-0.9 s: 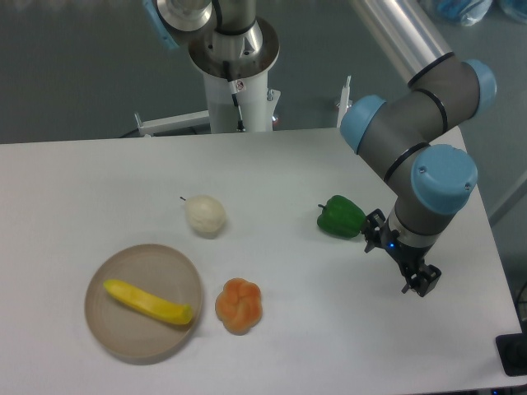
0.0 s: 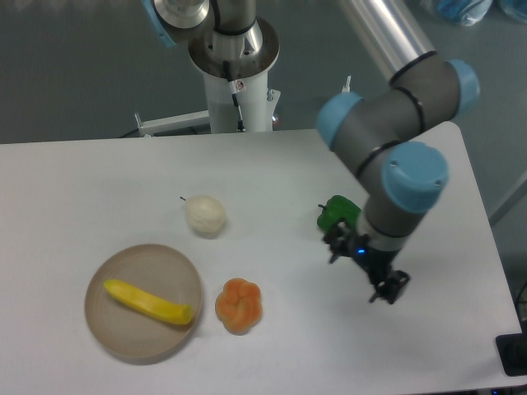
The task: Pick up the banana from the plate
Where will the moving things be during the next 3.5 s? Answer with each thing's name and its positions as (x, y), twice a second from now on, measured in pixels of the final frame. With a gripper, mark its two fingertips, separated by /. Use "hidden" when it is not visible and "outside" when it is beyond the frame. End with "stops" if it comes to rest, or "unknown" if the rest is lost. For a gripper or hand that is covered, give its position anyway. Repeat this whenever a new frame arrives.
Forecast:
yellow banana: (148, 303) (148, 303) (148, 303) (148, 303) (148, 305) (197, 288) (270, 262) (327, 241)
gripper: (375, 297)/(338, 262) (285, 318)/(245, 283) (209, 333)/(177, 298) (195, 322)/(173, 296) (184, 312)/(184, 312) (206, 302)/(206, 302) (298, 269)/(298, 269) (381, 235)/(381, 235)

